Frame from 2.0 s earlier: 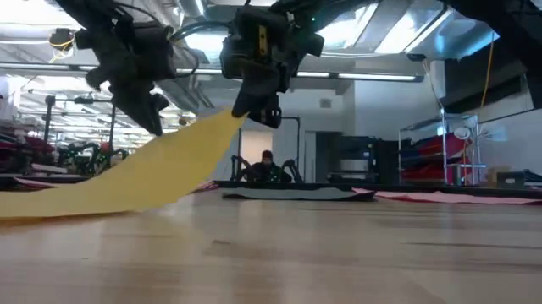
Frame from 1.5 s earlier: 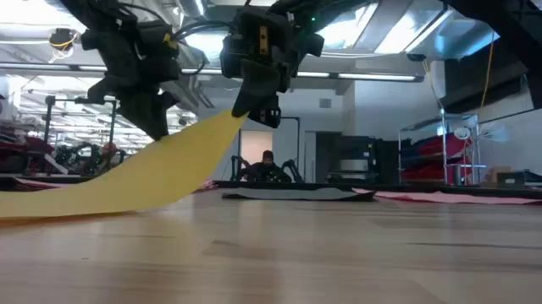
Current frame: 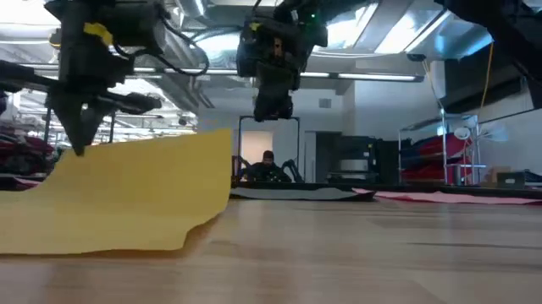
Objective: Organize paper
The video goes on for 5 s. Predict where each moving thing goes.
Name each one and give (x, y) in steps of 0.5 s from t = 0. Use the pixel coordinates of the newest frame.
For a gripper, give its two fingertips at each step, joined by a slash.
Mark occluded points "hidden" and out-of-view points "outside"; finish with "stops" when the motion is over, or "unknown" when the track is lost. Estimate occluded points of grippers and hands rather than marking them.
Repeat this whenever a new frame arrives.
yellow paper sheet: (110, 199) (71, 191) (45, 181) (30, 176) (25, 176) (23, 180) (21, 187) (21, 195) (21, 200) stops
left gripper: (79, 155)/(82, 154) (32, 152)/(37, 148) (5, 144)/(7, 142) (0, 136)/(0, 136) (0, 133)/(0, 133) (0, 134)/(0, 133) (0, 137)/(0, 133) (0, 140)/(2, 137) (25, 147)/(35, 145) (81, 159)/(98, 158) (133, 164)/(142, 162)
right gripper: (257, 121)/(286, 117) (265, 124)/(292, 119) (268, 125)/(295, 119) (269, 125)/(295, 119) (269, 126)/(296, 119) (269, 126)/(296, 119) (269, 127)/(296, 119) (269, 128)/(296, 120) (269, 125)/(296, 117) (274, 107)/(300, 99) (283, 80)/(306, 73)

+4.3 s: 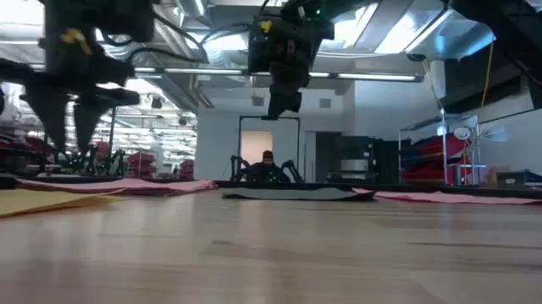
left gripper: (62, 154)/(82, 154) (110, 167)/(121, 165) (169, 160)/(173, 157) (191, 163)/(195, 160) (214, 165)/(218, 162) (189, 144)/(192, 141) (167, 152)/(173, 149) (147, 167)/(155, 164) (143, 171)/(155, 169) (141, 176)/(155, 174) (134, 189)/(146, 186)
right gripper: (271, 120)/(297, 112) (279, 88)/(304, 80) (287, 68)/(310, 63) (293, 68)/(316, 60) (299, 68)/(322, 57) (318, 57)/(339, 50) (322, 68)/(346, 61) (322, 85)/(351, 78) (321, 93)/(352, 84) stops

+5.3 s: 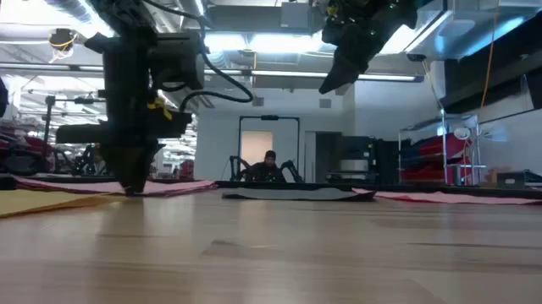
pink paper sheet: (127, 186) (128, 181) (142, 168) (146, 175) (142, 185) (142, 185) (142, 185) (142, 185) (142, 185) (165, 170) (193, 152)
left gripper: (130, 196)/(141, 193) (148, 179)/(152, 177) (179, 139)/(183, 137) (195, 116)/(199, 114) (201, 86)/(205, 83) (169, 55)/(201, 44) (133, 47)/(184, 30) (130, 46)/(177, 36) (130, 45)/(176, 39) (132, 37)/(177, 26) (135, 28)/(179, 8)
right gripper: (321, 94)/(351, 84) (322, 95)/(352, 84) (309, 87)/(338, 83) (274, 99)/(290, 98) (245, 128)/(247, 123) (218, 149)/(220, 145) (204, 178)/(205, 172) (203, 191)/(205, 186) (205, 197)/(208, 194) (226, 166)/(230, 164) (253, 125)/(256, 124)

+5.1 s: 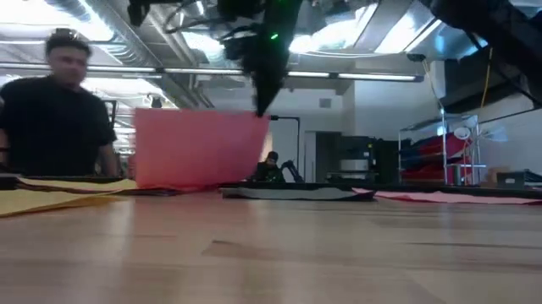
pink paper sheet: (198, 149) (269, 130) (301, 133) (359, 149) (407, 156) (436, 158) (458, 161) (464, 162) (461, 169) (460, 181) (458, 194)
left gripper: (135, 26)/(180, 4) (131, 24)/(169, 0) (130, 25)/(170, 0) (130, 25)/(171, 0) (130, 25)/(173, 0) (130, 26)/(173, 1) (130, 26)/(174, 1) (130, 26)/(174, 1) (130, 27)/(174, 4) (128, 29)/(174, 8) (127, 31)/(174, 11)
right gripper: (258, 117)/(262, 116) (317, 83)/(320, 83) (343, 80)/(347, 79) (407, 97)/(410, 96) (472, 112)/(477, 111) (505, 116)/(510, 115) (533, 122)/(535, 121) (540, 129)/(540, 127) (534, 147)/(535, 145) (519, 173)/(523, 171) (505, 198)/(510, 197)

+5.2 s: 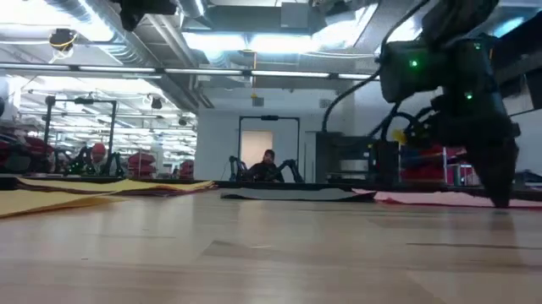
left gripper: (126, 32)/(174, 13) (126, 32)/(174, 13) (126, 32)/(174, 13) (126, 32)/(174, 13) (126, 32)/(174, 13) (126, 32)/(174, 13) (125, 33)/(174, 14) (125, 33)/(173, 15) (125, 33)/(173, 16) (123, 35)/(170, 20) (119, 40)/(164, 30)
right gripper: (500, 209)/(506, 208) (473, 190)/(479, 188) (463, 190)/(469, 189) (476, 209)/(483, 209) (485, 208)/(491, 208) (479, 197)/(484, 197) (450, 173)/(454, 172) (431, 199)/(435, 199) (424, 204)/(429, 204) (421, 203)/(426, 203) (419, 201)/(424, 201)

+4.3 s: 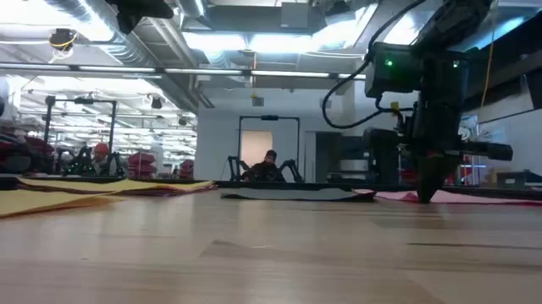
left gripper: (124, 34)/(173, 16) (121, 38)/(167, 26) (117, 42)/(161, 35) (123, 64)/(158, 69) (144, 131)/(154, 130) (145, 172)/(155, 172) (146, 193)/(154, 191) (139, 197)/(144, 196) (137, 158)/(141, 155) (139, 152)/(144, 150) (142, 176)/(149, 174)
right gripper: (422, 203)/(427, 203) (420, 201)/(425, 201) (418, 199)/(423, 199) (353, 144)/(360, 143) (341, 132)/(349, 134) (338, 129)/(346, 132) stops

